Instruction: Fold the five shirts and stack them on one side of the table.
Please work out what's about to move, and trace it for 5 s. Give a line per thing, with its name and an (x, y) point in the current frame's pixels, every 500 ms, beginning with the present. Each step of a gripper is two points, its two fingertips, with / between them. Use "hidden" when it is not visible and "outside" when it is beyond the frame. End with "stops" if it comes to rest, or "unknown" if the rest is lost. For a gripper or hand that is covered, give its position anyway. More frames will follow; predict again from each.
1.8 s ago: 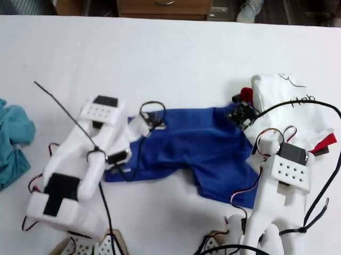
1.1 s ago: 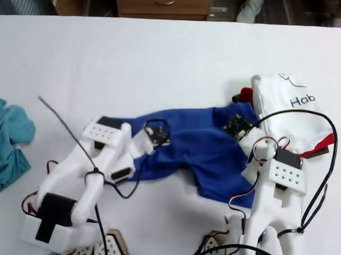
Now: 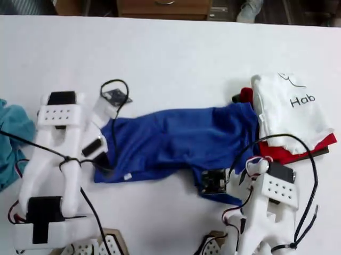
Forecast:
blue shirt: (184, 149) (184, 149) (184, 149) (184, 148) (182, 146) (178, 144) (175, 142) stops
left gripper: (108, 177)/(99, 178) (100, 183)/(92, 183) (100, 183)/(92, 183) (100, 183)/(92, 183) (100, 183)/(92, 183) (100, 183)/(92, 183) (100, 183)/(92, 183) (100, 183)/(92, 183) (100, 183)/(92, 183) (99, 183)/(91, 183) (91, 183)/(82, 184)
right gripper: (250, 208)/(255, 190) (248, 207)/(250, 193) (249, 200)/(250, 192) (247, 194)/(249, 190) (243, 185)/(245, 180) (238, 169)/(240, 164) (232, 157)/(235, 152) (225, 150)/(229, 146) (228, 147)/(232, 143) (224, 161)/(229, 157) (205, 160)/(210, 156)

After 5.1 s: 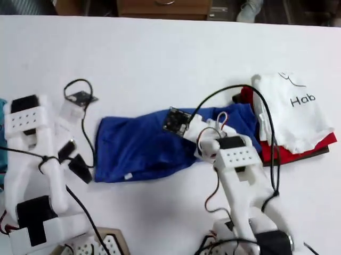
blue shirt: (174, 141) (174, 141) (174, 141) (173, 141) (172, 142) (142, 141) (128, 139) (149, 138) (163, 138) stops
left gripper: (88, 183)/(80, 184) (90, 160)/(68, 168) (114, 142)/(85, 145) (117, 146)/(90, 146) (113, 148)/(90, 146) (76, 141)/(68, 142) (80, 123)/(74, 124) (141, 125)/(136, 123) (182, 139)/(177, 135) (189, 144)/(181, 138) (176, 111)/(158, 102)
right gripper: (200, 159)/(205, 155) (199, 150)/(205, 145) (251, 158)/(271, 145) (264, 160)/(288, 143) (264, 160)/(288, 143) (264, 160)/(288, 143) (286, 165)/(311, 156) (313, 183)/(334, 183) (324, 196)/(340, 201) (326, 205)/(340, 212) (324, 203)/(340, 210)

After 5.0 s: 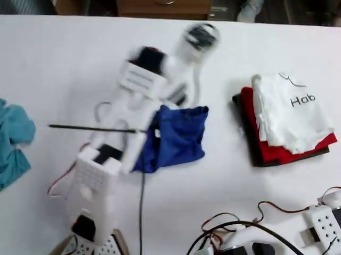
left gripper: (176, 111)/(158, 102) (159, 120)/(145, 114) (159, 125)/(145, 118) (158, 129)/(145, 121) (166, 131)/(156, 125) (172, 134)/(166, 131) (184, 138)/(179, 135) (186, 137)/(180, 134) (180, 133)/(173, 129) (176, 127)/(165, 122) (170, 128)/(158, 121)
right gripper: (324, 203)/(340, 210) (320, 199)/(339, 202) (320, 199)/(339, 202) (320, 199)/(339, 202) (318, 199)/(338, 201) (316, 198)/(336, 199) (319, 201)/(338, 204) stops

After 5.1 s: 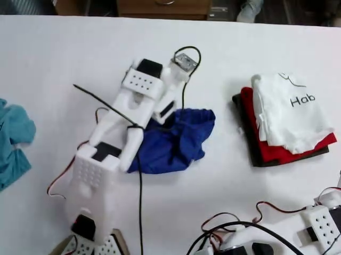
blue shirt: (168, 140) (166, 139) (170, 140) (172, 142) (174, 143) (174, 143) (174, 143) (171, 141) (168, 140) stops
left gripper: (168, 129)/(157, 121) (168, 130)/(163, 127) (185, 135)/(180, 132) (187, 136)/(179, 132) (189, 137)/(178, 132) (192, 142)/(179, 136) (194, 148)/(181, 140) (164, 132)/(153, 127) (134, 116)/(126, 115) stops
right gripper: (320, 202)/(339, 206) (320, 202)/(339, 206) (320, 202)/(339, 206) (320, 202)/(339, 206) (320, 202)/(339, 206) (320, 202)/(339, 206) (320, 202)/(339, 206) (300, 193)/(321, 192) (280, 184)/(303, 178) (224, 156)/(247, 144) (196, 149)/(217, 135)

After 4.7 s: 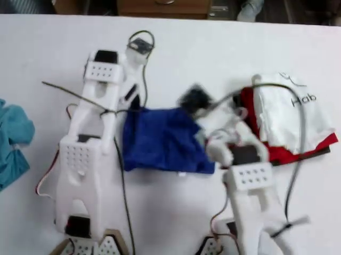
left gripper: (134, 115)/(127, 113) (133, 115)/(127, 113) (132, 115)/(126, 113) (132, 115)/(126, 113) (131, 110)/(124, 109) (131, 105)/(123, 106) (133, 129)/(125, 127) (136, 153)/(128, 149) (144, 163)/(137, 159) (144, 165)/(137, 161) (142, 163)/(135, 159)
right gripper: (201, 146)/(225, 131) (192, 151)/(212, 137) (183, 156)/(199, 144) (174, 161)/(186, 150) (186, 154)/(197, 145) (199, 147)/(208, 139) (201, 134)/(210, 127) (204, 121)/(211, 116) (205, 118)/(213, 112) (197, 114)/(204, 110) (196, 112)/(203, 107)

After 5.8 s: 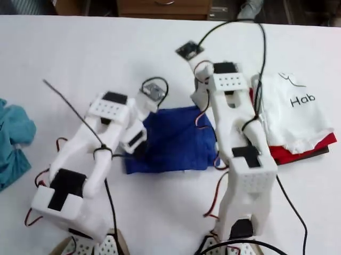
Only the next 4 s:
left gripper: (138, 159)/(131, 155) (123, 130)/(114, 130) (88, 135)/(80, 137) (61, 144)/(53, 147) (59, 154)/(52, 156) (59, 154)/(52, 156) (57, 151)/(49, 153) (52, 146)/(45, 149) (50, 147)/(43, 150)
right gripper: (198, 107)/(206, 105) (194, 111)/(203, 106) (175, 112)/(181, 97) (169, 114)/(169, 100) (160, 125)/(158, 110) (160, 125)/(158, 113) (160, 126)/(159, 117) (160, 127)/(159, 121) (160, 128)/(159, 122)

